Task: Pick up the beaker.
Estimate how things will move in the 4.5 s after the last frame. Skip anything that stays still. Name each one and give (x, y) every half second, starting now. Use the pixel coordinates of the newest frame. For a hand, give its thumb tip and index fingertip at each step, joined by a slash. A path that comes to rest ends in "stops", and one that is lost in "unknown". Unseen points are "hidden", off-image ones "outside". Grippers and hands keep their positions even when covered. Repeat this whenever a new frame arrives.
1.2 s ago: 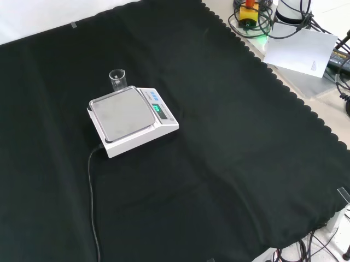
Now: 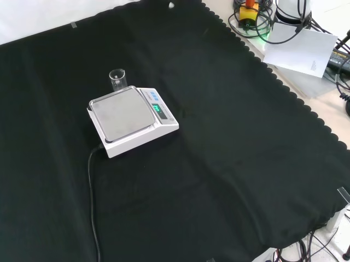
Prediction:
white five-fingered robot hand: (171, 6)/(135, 1) (157, 26)/(120, 20) (142, 45)/(105, 40) (134, 56)/(98, 53) (132, 64)/(99, 63) (131, 70)/(99, 71) (135, 76)/(101, 78) (138, 80)/(104, 82) (131, 81)/(108, 81) (127, 80)/(109, 80)

